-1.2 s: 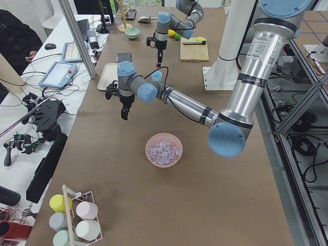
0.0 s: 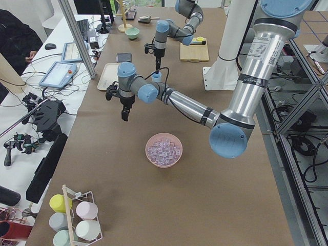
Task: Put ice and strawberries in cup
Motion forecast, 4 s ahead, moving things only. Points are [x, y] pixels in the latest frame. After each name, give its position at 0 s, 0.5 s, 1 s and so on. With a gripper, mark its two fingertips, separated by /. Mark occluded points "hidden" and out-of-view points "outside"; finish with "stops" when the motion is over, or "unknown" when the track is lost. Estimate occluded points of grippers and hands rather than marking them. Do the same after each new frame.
robot's left gripper: [126, 121]/[130, 109] [118, 127]/[123, 115] [110, 143]/[117, 128] [122, 171]/[130, 153] [125, 185]/[131, 165] [126, 185]/[131, 166] [126, 180]/[130, 161] [128, 175]/[132, 158] [128, 175]/[133, 157]
robot's right gripper: [156, 74]/[156, 70] [150, 58]/[150, 53] [150, 26]/[149, 22] [159, 4]/[157, 0] outside outside outside stops

